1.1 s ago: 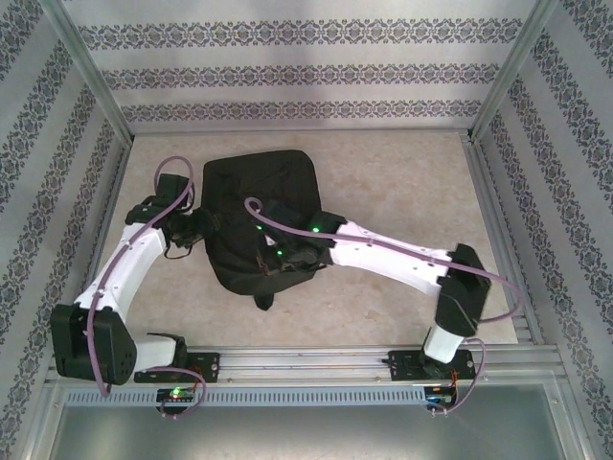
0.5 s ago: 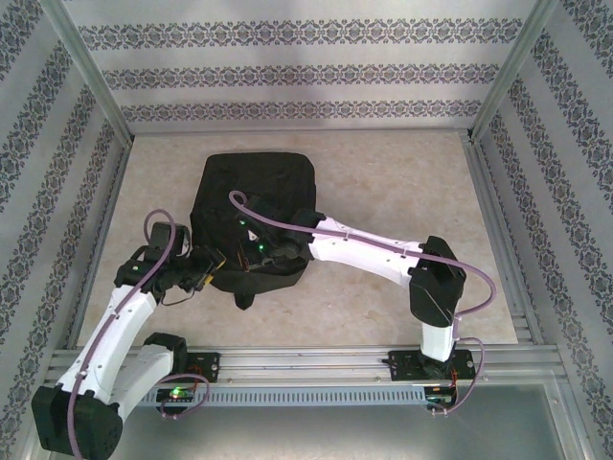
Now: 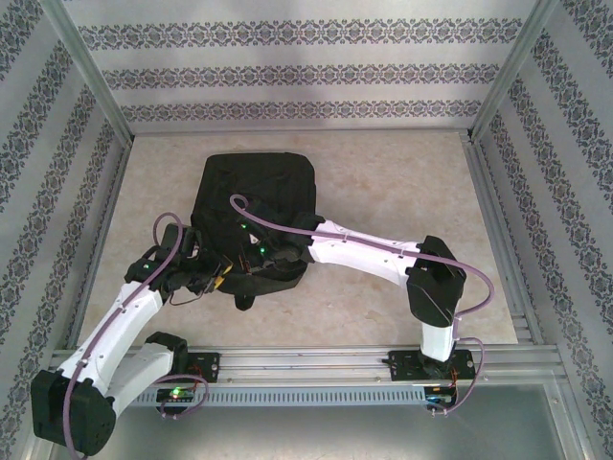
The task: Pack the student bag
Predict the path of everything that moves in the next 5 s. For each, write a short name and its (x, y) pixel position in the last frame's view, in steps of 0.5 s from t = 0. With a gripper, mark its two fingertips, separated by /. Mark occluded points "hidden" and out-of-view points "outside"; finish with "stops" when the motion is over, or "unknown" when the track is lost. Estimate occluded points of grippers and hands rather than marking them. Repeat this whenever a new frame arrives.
black backpack: (253, 222) (253, 222) (253, 222) (254, 221) (254, 220) (254, 218) (264, 220) (288, 229) (298, 233) stops
robot's left gripper: (224, 276)/(230, 267) (225, 272)/(225, 271) (222, 273)/(223, 273) (217, 275)/(218, 275) (215, 276)/(216, 275) (213, 271)/(213, 271) (238, 279)/(239, 279) (268, 296)/(280, 295) (247, 242)/(279, 249) (178, 218)/(215, 218) (171, 227)/(204, 223)
robot's right gripper: (248, 262)/(248, 262) (260, 270)/(260, 270) (287, 273)/(287, 273) (313, 251)/(313, 251) (317, 220)/(317, 220) (322, 206)/(322, 206) (340, 212)/(340, 212) (369, 229)/(381, 231) (354, 202)/(393, 198) (380, 193)/(419, 188) (409, 217)/(444, 221)

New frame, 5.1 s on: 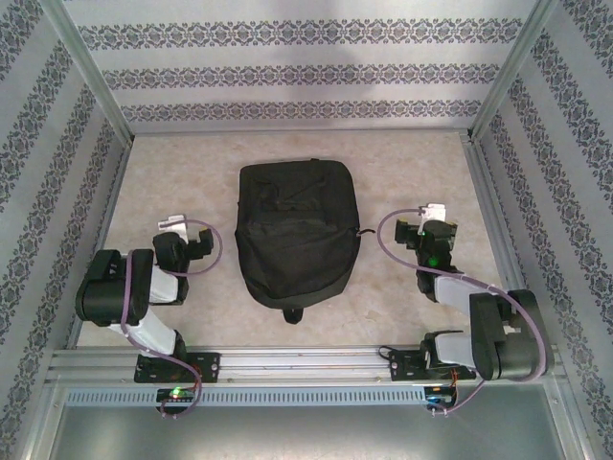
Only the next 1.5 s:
robot's left gripper: (171, 232)/(203, 228) (176, 219)/(208, 217) (168, 226)/(201, 222) (167, 225)/(201, 220)
robot's right gripper: (406, 219)/(440, 223) (401, 204)/(434, 206) stops

